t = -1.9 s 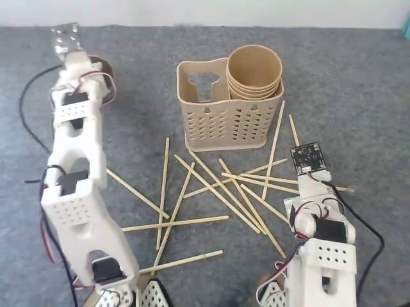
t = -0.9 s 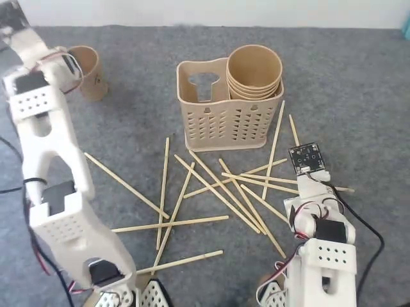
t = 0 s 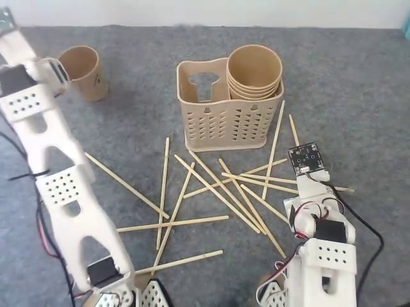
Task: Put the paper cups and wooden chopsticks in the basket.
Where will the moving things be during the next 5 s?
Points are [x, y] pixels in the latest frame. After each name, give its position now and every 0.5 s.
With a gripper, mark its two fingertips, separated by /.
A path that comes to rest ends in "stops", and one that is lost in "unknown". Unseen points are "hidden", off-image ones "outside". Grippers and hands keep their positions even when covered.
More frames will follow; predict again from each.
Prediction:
brown paper cup: [84, 73] [83, 72] [83, 72] [83, 72] [83, 72] [83, 76] [75, 74] [77, 67] [98, 56] [169, 35] [207, 41]
left gripper: [40, 82]/[64, 74] [48, 87]/[69, 78] [54, 88]/[72, 78] [35, 81]/[59, 70] [47, 88]/[68, 75] [63, 86]/[71, 80] [56, 76]/[60, 73] [54, 65]/[58, 62] [69, 52]/[74, 49] [137, 35]/[141, 32] [176, 40]/[180, 38]

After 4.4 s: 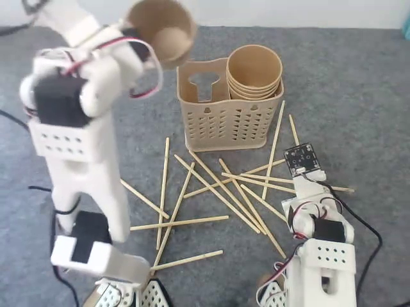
brown paper cup: [161, 33] [200, 40] [238, 46] [254, 59] [255, 73] stops
wooden chopstick: [303, 164] [303, 164] [303, 164] [303, 164] [303, 164] [303, 164] [303, 164] [303, 164] [304, 164] [308, 163] [327, 148]
left gripper: [129, 34]/[133, 31] [168, 39]/[172, 37] [207, 44]/[212, 42] [211, 45]/[231, 42] [178, 54]/[222, 48] [105, 108]/[158, 94] [86, 153]/[128, 137] [98, 163]/[137, 152] stops
right gripper: [294, 207]/[305, 205] [294, 207]/[305, 206] [294, 208]/[304, 206] [293, 208]/[304, 207] [294, 205]/[306, 204] [299, 192]/[314, 191] [304, 177]/[320, 177] [301, 157]/[317, 157] [296, 147]/[309, 145] [301, 144]/[309, 143] [322, 129]/[327, 129]

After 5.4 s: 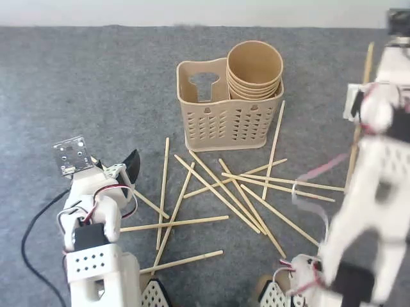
wooden chopstick: [359, 118] [337, 64] hidden hidden [209, 19] [198, 51] [176, 99] [166, 119] [165, 121] [164, 122] [157, 118]
left gripper: [98, 161]/[136, 149] [98, 161]/[136, 149] [98, 161]/[136, 149] [98, 161]/[136, 149] [98, 161]/[136, 149] [94, 165]/[132, 152] [84, 172]/[120, 157] [89, 159]/[123, 150] [110, 140]/[140, 139] [134, 127]/[157, 130] [147, 114]/[162, 119]
right gripper: [360, 102]/[366, 102] [332, 42]/[343, 44] [256, 0]/[267, 0] [218, 0]/[227, 0] [204, 0]/[213, 0] [212, 8]/[225, 7] [227, 49]/[243, 47] [267, 98]/[283, 97] [307, 133]/[323, 134] [337, 164]/[351, 168] [353, 184]/[367, 190]

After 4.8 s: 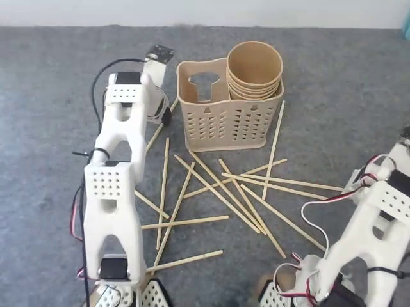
wooden chopstick: [163, 122] [148, 111] [125, 71] [85, 33] [97, 28] [149, 36] [173, 47] [179, 59] [185, 71] [188, 76] [188, 76]
left gripper: [149, 118]/[168, 125] [144, 107]/[152, 110] [124, 74]/[128, 74] [84, 47]/[89, 47] [94, 38]/[100, 38] [142, 32]/[149, 31] [158, 38]/[174, 39] [153, 53]/[184, 57] [148, 68]/[193, 75] [129, 100]/[178, 101] [103, 143]/[147, 132]
right gripper: [354, 182]/[368, 188] [352, 188]/[366, 194] [330, 198]/[345, 202] [310, 195]/[325, 197] [305, 190]/[320, 192] [304, 190]/[318, 192] [304, 191]/[318, 193] [304, 191]/[318, 193] [304, 191]/[318, 193] [292, 178]/[306, 181] [272, 158]/[285, 163]

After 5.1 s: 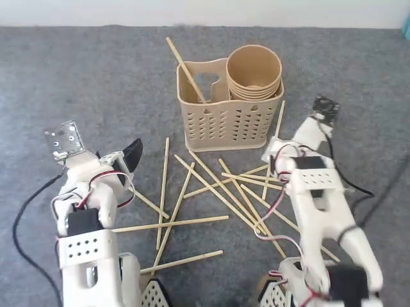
wooden chopstick: [274, 150] [295, 136] [317, 123] [336, 103] [325, 65] [244, 54] [220, 46] [217, 52] [215, 58] [213, 64] [211, 70]
wooden chopstick: [297, 182] [303, 180] [309, 178] [311, 182] [298, 206] stops
wooden chopstick: [278, 187] [286, 185] [293, 183] [295, 184] [277, 198] stops
wooden chopstick: [235, 178] [238, 179] [241, 179] stops
left gripper: [97, 152]/[140, 138] [100, 152]/[144, 140] [103, 153]/[147, 141] [107, 153]/[150, 142] [111, 152]/[154, 143] [111, 152]/[154, 143] [111, 152]/[154, 143] [111, 152]/[154, 143] [106, 160]/[147, 149] [102, 168]/[140, 155] [97, 176]/[133, 162]
right gripper: [268, 154]/[281, 159] [287, 143]/[297, 147] [306, 131]/[314, 134] [323, 113]/[329, 116] [313, 72]/[321, 75] [237, 41]/[247, 40] [216, 42]/[224, 41] [213, 44]/[233, 36] [239, 80]/[258, 75] [264, 117]/[283, 115] [290, 153]/[308, 155]

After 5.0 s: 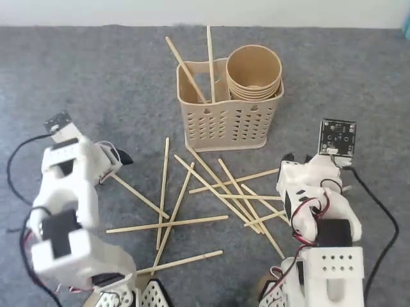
wooden chopstick: [188, 76] [188, 76] [188, 76] [188, 76] [188, 76] [188, 76] [187, 79] [184, 86] [188, 76] stops
wooden chopstick: [211, 70] [211, 70] [211, 70] [211, 70] [211, 70] [209, 71] [199, 75] [189, 79] [187, 74] stops
wooden chopstick: [127, 185] [120, 196] [117, 180] [122, 97] [142, 20] [181, 36] [187, 62] [192, 79] [194, 67] stops
wooden chopstick: [168, 224] [164, 239] [166, 263] stops
left gripper: [97, 176]/[133, 162] [99, 173]/[106, 171] [95, 150]/[100, 147] [107, 73]/[114, 70] [119, 1]/[127, 0] [169, 17]/[177, 15] [176, 42]/[184, 41] [181, 61]/[194, 63] [158, 59]/[208, 68] [42, 95]/[98, 82] outside
right gripper: [290, 153]/[308, 155] [283, 170]/[300, 172] [283, 170]/[300, 172] [283, 171]/[300, 173] [283, 171]/[300, 173] [283, 171]/[300, 173] [283, 171]/[300, 173] [283, 171]/[300, 173] [282, 173]/[300, 175] [250, 206]/[264, 199] [210, 254]/[216, 241]

